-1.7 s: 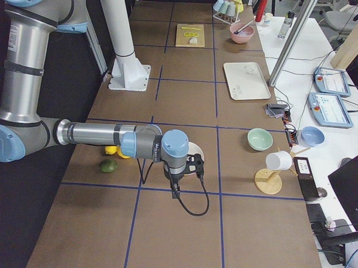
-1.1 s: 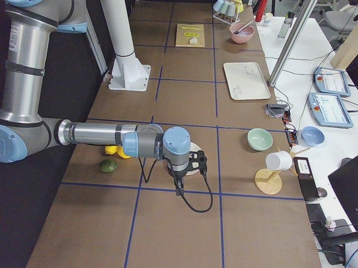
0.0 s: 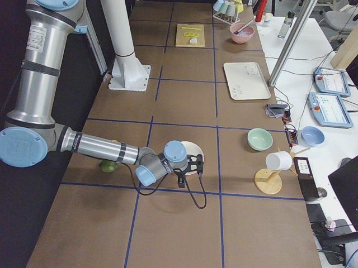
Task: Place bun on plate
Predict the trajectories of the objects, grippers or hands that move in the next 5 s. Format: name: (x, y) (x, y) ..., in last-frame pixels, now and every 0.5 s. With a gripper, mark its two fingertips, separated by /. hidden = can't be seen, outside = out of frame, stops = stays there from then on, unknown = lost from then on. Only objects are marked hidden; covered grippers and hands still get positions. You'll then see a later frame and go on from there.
cream round plate: (186, 158) (186, 157) (186, 155) (188, 139) (190, 119) (194, 98) (198, 78) stops
robot's right gripper: (183, 166)/(183, 183) (180, 166)/(181, 182) (183, 169)/(183, 175) (186, 164)/(186, 165) (190, 135)/(190, 135) (197, 105)/(197, 106) (196, 87)/(195, 88) (193, 83)/(192, 88) (199, 86)/(197, 97) (195, 103)/(199, 115) (185, 135)/(193, 148)

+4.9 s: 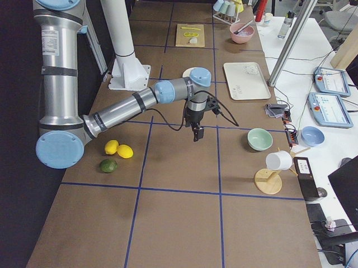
small white bun: (194, 41) (194, 41) (194, 41) (194, 41) (194, 41) (194, 41) (194, 41) (194, 44) (194, 57) (195, 70) (196, 80)
robot's left gripper: outside outside (204, 4)/(201, 7) (200, 20)/(199, 25) (196, 34)/(195, 40) (195, 40)/(194, 46) (194, 43)/(194, 46) (196, 44)/(195, 45) (195, 57)/(195, 59) (196, 75)/(197, 77) (196, 80)/(197, 84)
robot's right gripper: (187, 129)/(195, 142) (173, 160)/(181, 177) (170, 171)/(174, 190) (172, 170)/(176, 190) stops

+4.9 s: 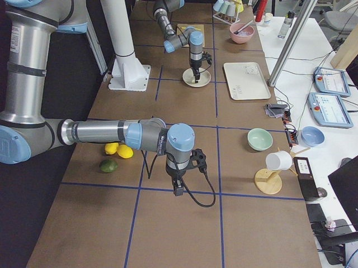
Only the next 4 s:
robot's left gripper: (196, 80)/(197, 84) (197, 75)/(199, 82) (195, 57)/(194, 64) (194, 31)/(190, 35) (196, 6)/(192, 10) outside/(191, 2) outside/(191, 1) stops
robot's right gripper: (172, 173)/(176, 192) (172, 173)/(176, 193) (172, 174)/(176, 193) (171, 174)/(176, 193) (170, 174)/(174, 194) (169, 177)/(172, 196) (167, 179)/(171, 199) stops

